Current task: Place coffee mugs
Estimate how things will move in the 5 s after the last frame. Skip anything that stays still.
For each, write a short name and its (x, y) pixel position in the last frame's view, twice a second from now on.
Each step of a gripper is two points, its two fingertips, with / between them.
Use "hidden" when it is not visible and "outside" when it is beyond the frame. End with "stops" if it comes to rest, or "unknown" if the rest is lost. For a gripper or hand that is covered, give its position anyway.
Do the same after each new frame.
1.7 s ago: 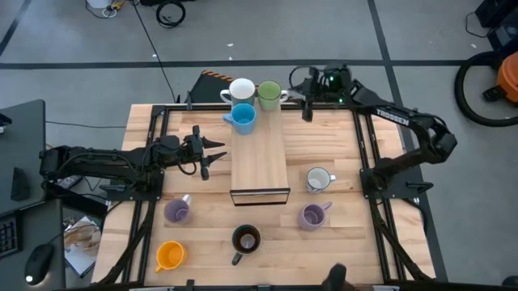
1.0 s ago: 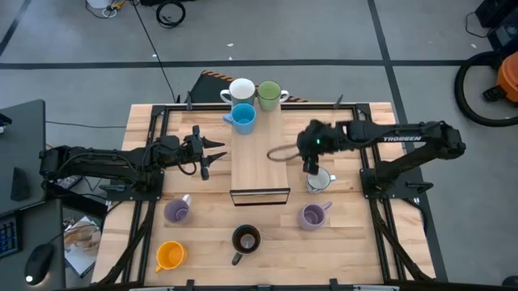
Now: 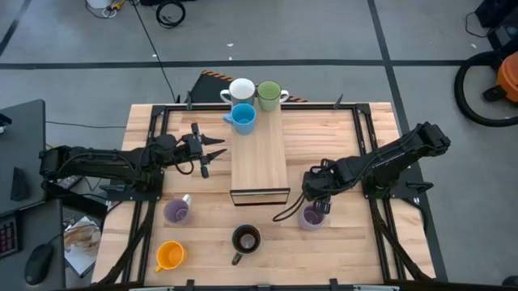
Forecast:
robot's left gripper: (225, 141)/(227, 149) (225, 141)/(227, 149) (225, 142)/(227, 150) (225, 142)/(227, 150) (225, 143)/(227, 151) (225, 143)/(227, 151) (225, 143)/(227, 151) (225, 143)/(227, 151) (225, 146)/(227, 153) (228, 160)/(228, 169) (207, 176)/(207, 184)
robot's right gripper: (316, 193)/(318, 186) (319, 188)/(319, 187) (311, 158)/(311, 157) (295, 132)/(295, 131) (274, 127)/(274, 126) (272, 127)/(272, 125) (271, 125)/(270, 118) (267, 125)/(267, 116) (277, 129)/(277, 119) (292, 151)/(294, 142) (295, 149)/(298, 139)

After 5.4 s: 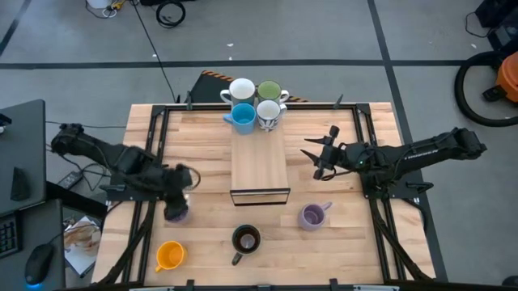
purple mug with white handle: (177, 211) (177, 211) (177, 211) (177, 211) (176, 210) hidden hidden hidden hidden (235, 142) (240, 141)
robot's left gripper: (186, 203)/(188, 210) (164, 220)/(163, 228) (167, 214)/(163, 222) (167, 213)/(162, 220) (169, 210)/(164, 215) (172, 212)/(172, 213) (195, 190)/(195, 191) (218, 153)/(219, 154) (241, 149)/(241, 150) (248, 148)/(248, 149) (250, 147)/(252, 148)

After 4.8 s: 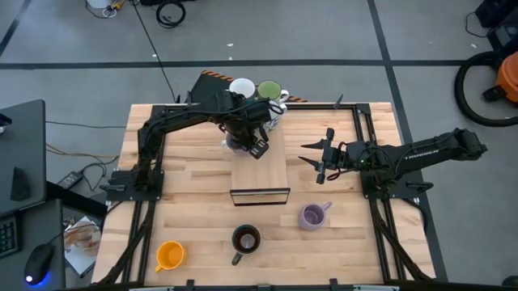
robot's left gripper: (249, 148)/(250, 149) (252, 143)/(257, 147) (250, 146)/(252, 152) (250, 142)/(251, 149) (251, 141)/(251, 148) (250, 142)/(250, 150) (248, 140)/(248, 148) (237, 146)/(238, 154) (231, 151)/(232, 159) (221, 138)/(223, 145) (213, 122)/(216, 129)
robot's right gripper: (298, 156)/(300, 147) (298, 156)/(300, 147) (298, 156)/(300, 147) (298, 158)/(300, 148) (298, 158)/(300, 148) (298, 158)/(300, 148) (298, 160)/(300, 150) (299, 166)/(300, 157) (303, 187)/(303, 178) (311, 218)/(309, 209) (320, 231)/(318, 222)

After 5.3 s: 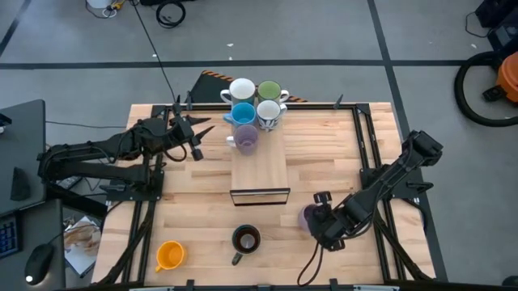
ribbed lavender mug: (312, 217) (315, 201) (318, 186) (313, 161) hidden hidden hidden hidden (274, 140) stops
robot's left gripper: (212, 119)/(215, 126) (212, 119)/(215, 126) (217, 131)/(219, 138) (211, 135)/(213, 142) (208, 138)/(210, 144) (207, 139)/(209, 146) (207, 139)/(209, 146) (207, 141)/(209, 148) (201, 178)/(200, 185) (203, 182)/(201, 189) (209, 208)/(207, 214)
robot's right gripper: (319, 228)/(317, 219) (320, 229)/(318, 223) (326, 203)/(326, 202) (311, 166)/(311, 165) (285, 153)/(285, 151) (276, 153)/(276, 152) (270, 153)/(270, 148) (267, 150)/(266, 140) (280, 159)/(278, 148) (278, 201)/(276, 190) (274, 225)/(273, 213)

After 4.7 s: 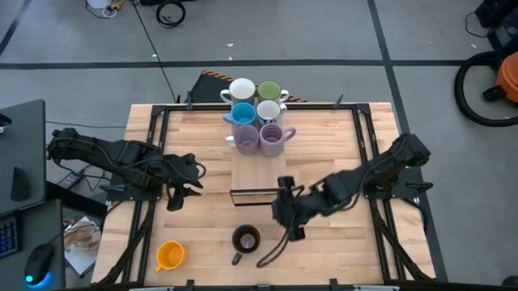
dark green mug: (245, 241) (245, 241) (245, 241) (245, 241) (245, 241) (245, 241) (249, 240) (255, 238) (251, 205) (251, 178) (248, 170)
robot's left gripper: (203, 188)/(202, 195) (213, 223)/(212, 230) (230, 245)/(229, 253) (253, 248)/(254, 256) (253, 244)/(256, 251) (254, 247)/(256, 254) (252, 252)/(252, 255) (251, 255)/(250, 258) (246, 215)/(244, 218) (244, 188)/(242, 190) (241, 183)/(239, 185)
robot's right gripper: (273, 218)/(271, 206) (283, 220)/(283, 208) (301, 213)/(302, 202) (314, 211)/(315, 200) (315, 220)/(316, 211) (315, 224)/(315, 214) (315, 225)/(315, 215) (315, 225)/(315, 215) (313, 221)/(313, 211) (313, 216)/(314, 206) (312, 212)/(313, 202)

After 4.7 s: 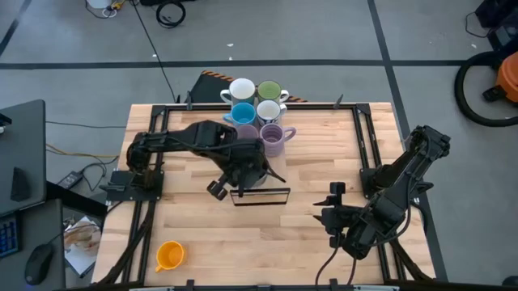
dark green mug: (251, 172) (245, 168) (242, 165) stops
yellow mug: (170, 255) (170, 255) (170, 255) (170, 255) (170, 255) (170, 255) (170, 255) (172, 255) (217, 238) (233, 235) (245, 235)
robot's left gripper: (246, 182)/(244, 184) (240, 180)/(238, 182) (239, 173)/(235, 178) (243, 170)/(237, 179) (243, 163)/(237, 173) (211, 213)/(207, 224) (183, 240)/(181, 250) (181, 239)/(180, 246) (213, 229)/(214, 230) (230, 222)/(231, 223) (237, 223)/(239, 226)
robot's right gripper: (314, 215)/(314, 205) (311, 211)/(311, 201) (308, 211)/(309, 202) (308, 211)/(309, 201) (307, 210)/(308, 200) (305, 208)/(306, 198) (302, 212)/(302, 202) (300, 217)/(299, 207) (294, 231)/(293, 220) (286, 245)/(284, 236) (286, 246)/(283, 237)

